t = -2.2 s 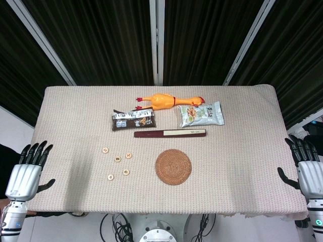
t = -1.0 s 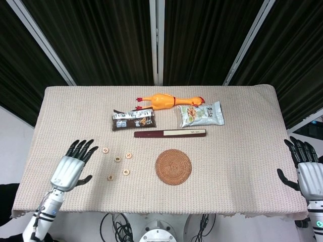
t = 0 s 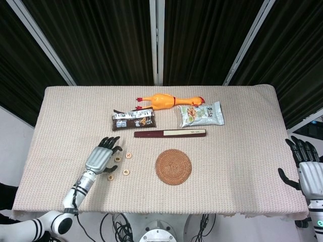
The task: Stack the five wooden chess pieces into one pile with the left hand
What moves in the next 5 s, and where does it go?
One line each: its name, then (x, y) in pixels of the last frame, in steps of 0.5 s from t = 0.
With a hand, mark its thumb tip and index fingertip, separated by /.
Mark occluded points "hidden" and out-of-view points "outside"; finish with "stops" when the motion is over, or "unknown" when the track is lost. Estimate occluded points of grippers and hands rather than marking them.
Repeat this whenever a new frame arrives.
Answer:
wooden chess piece with black character: (118, 159) (118, 159) (118, 159) (116, 157) (111, 154) (106, 150) (105, 150) (105, 150) hidden hidden hidden
left robot hand: (117, 166)/(122, 150) (118, 164)/(120, 154) (118, 163)/(119, 156) (116, 161)/(117, 154) (111, 157)/(112, 150) (106, 154)/(107, 147) (106, 154)/(107, 146) (105, 154)/(107, 144) (118, 158)/(121, 146) (126, 160)/(129, 150) (127, 160)/(129, 152)

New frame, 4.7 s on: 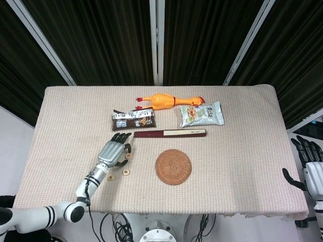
wooden chess piece with red character: (129, 155) (129, 156) (126, 156) (117, 151) (109, 150) (105, 149) stops
left robot hand: (127, 160)/(129, 152) (127, 160)/(129, 152) (126, 159)/(127, 152) (117, 155)/(118, 147) (109, 154)/(110, 146) (105, 153)/(106, 145) (105, 152)/(107, 144) (104, 152)/(107, 142) (103, 151)/(108, 141) (102, 152)/(108, 144) (103, 153)/(110, 144)

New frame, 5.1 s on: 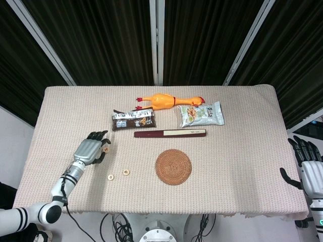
left robot hand: (104, 153)/(110, 143) (110, 159)/(114, 133) (111, 156)/(114, 129) (109, 154)/(111, 128) (108, 153)/(110, 127) (110, 163)/(113, 139) (107, 184)/(111, 162) (108, 183)/(110, 168) (109, 183)/(111, 170) stops

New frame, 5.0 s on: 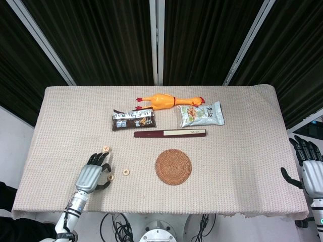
wooden chess piece with black character: (111, 177) (111, 177) (111, 177) (109, 177) (106, 169) (105, 155) (102, 148) (103, 149) (104, 149) stops
left robot hand: (110, 182)/(110, 171) (111, 181)/(111, 172) (111, 181)/(111, 173) (109, 180)/(109, 173) (106, 173)/(106, 165) (105, 159)/(104, 151) (102, 152)/(101, 144) (103, 152)/(102, 145) stops

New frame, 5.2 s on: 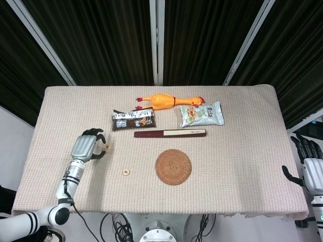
left robot hand: (104, 151)/(104, 143) (113, 155)/(115, 131) (123, 157)/(115, 142) (122, 155)/(113, 145) (121, 155)/(111, 147) (120, 156)/(111, 148) (119, 156)/(110, 148) (121, 158)/(113, 146) (121, 169)/(122, 155) (121, 176)/(126, 164) (124, 175)/(127, 167)

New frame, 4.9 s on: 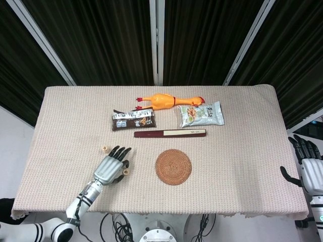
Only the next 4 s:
wooden chess piece with black character: (126, 172) (126, 172) (125, 170) (114, 160) (103, 148) stops
left robot hand: (123, 175)/(127, 167) (124, 175)/(127, 168) (123, 173)/(126, 167) (113, 163)/(115, 156) (102, 152)/(104, 144) (103, 151)/(104, 144) (102, 151)/(103, 144) (102, 151)/(103, 144) (95, 152)/(98, 132)

